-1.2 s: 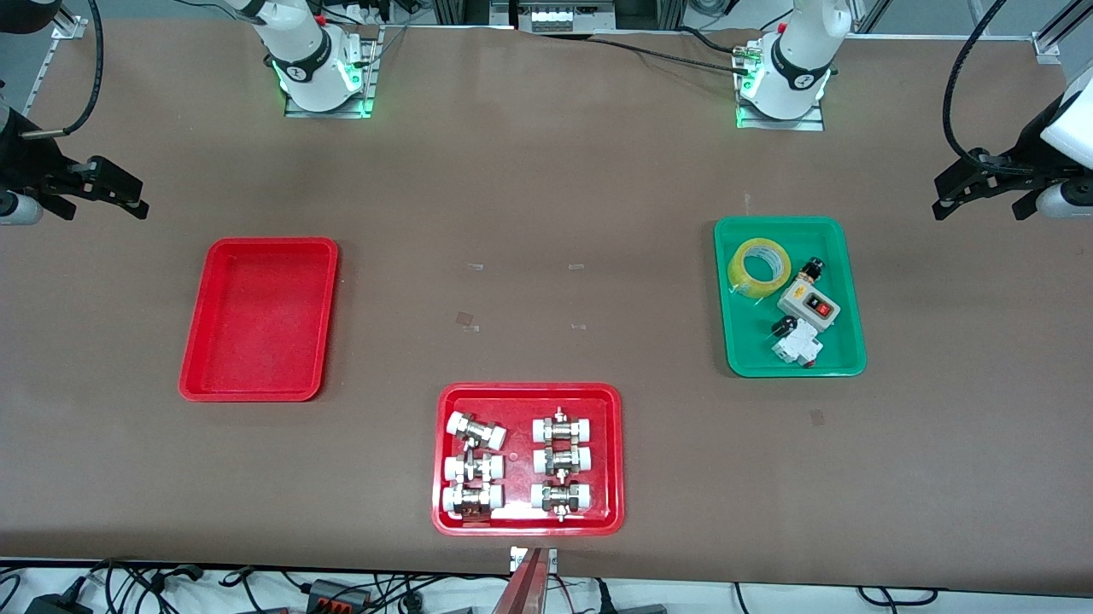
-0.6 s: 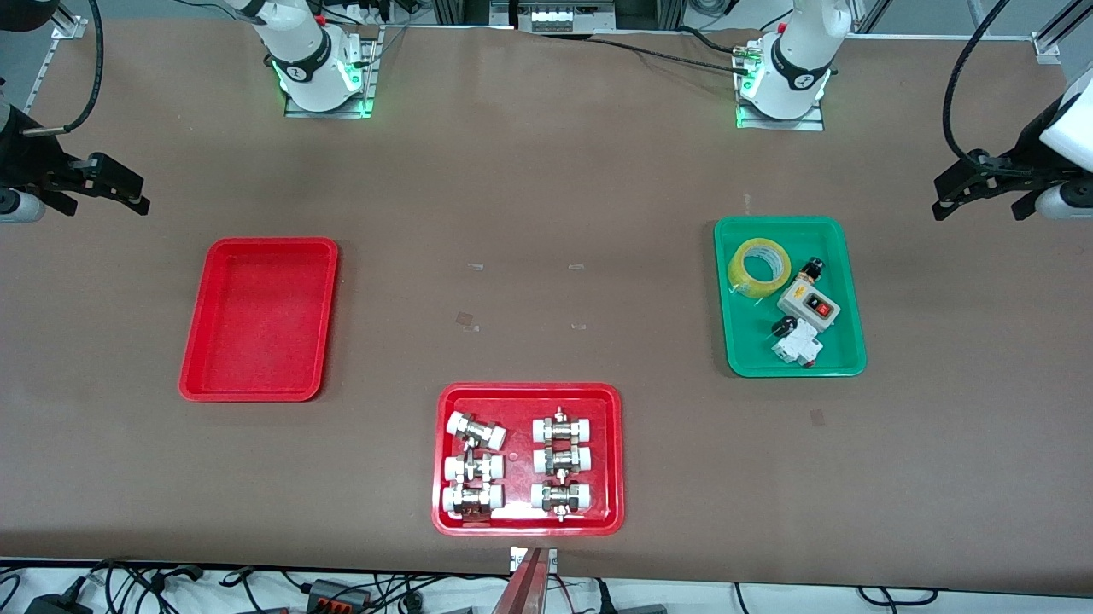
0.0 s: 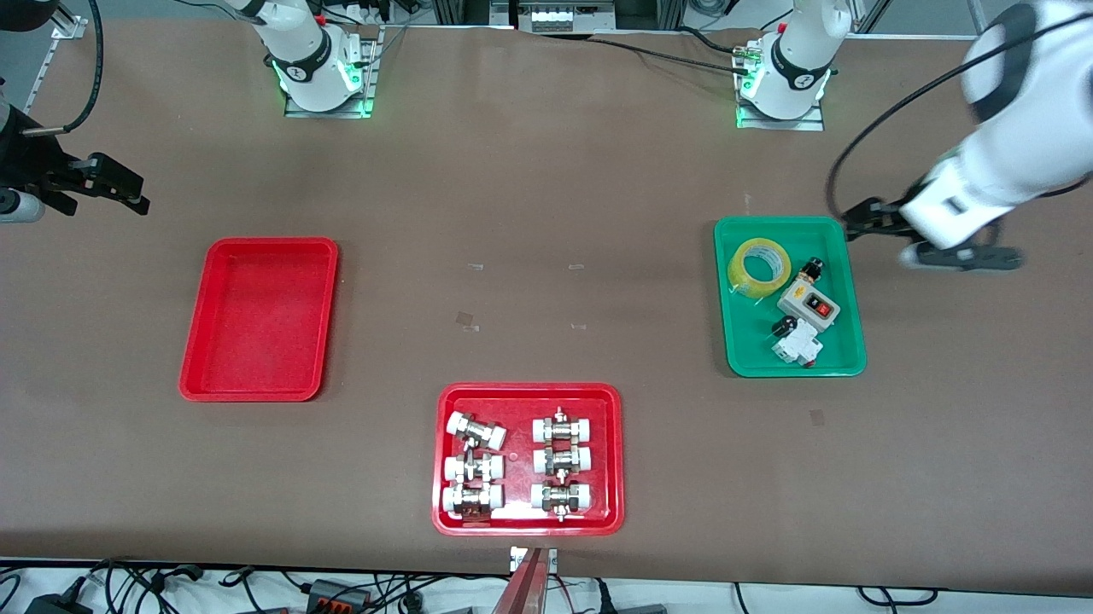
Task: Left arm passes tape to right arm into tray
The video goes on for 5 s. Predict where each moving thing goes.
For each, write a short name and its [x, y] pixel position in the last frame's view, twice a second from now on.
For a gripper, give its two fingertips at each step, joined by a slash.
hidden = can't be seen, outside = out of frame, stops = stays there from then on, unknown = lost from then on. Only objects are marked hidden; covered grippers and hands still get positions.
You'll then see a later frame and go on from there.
yellow tape roll: [760, 268] [760, 268] [760, 268] [759, 268] [741, 263] [721, 258] [690, 250] [626, 232] [563, 214] [531, 205] [523, 201]
robot's left gripper: [851, 235]/[910, 239] [785, 247]/[833, 252] [767, 256]/[811, 258] [768, 253]/[795, 253] [776, 254]/[787, 254] [781, 253]/[791, 253] [704, 241]/[715, 241] [600, 194]/[611, 194] [560, 196]/[570, 195] stops
robot's right gripper: [76, 209]/[143, 209] [70, 208]/[136, 209] [75, 209]/[141, 209] [115, 228]/[178, 225] [125, 234]/[187, 230] [124, 236]/[186, 232] [165, 245]/[223, 239] [237, 245]/[283, 234] [292, 239]/[326, 223] [378, 214]/[410, 184] [450, 224]/[486, 190]

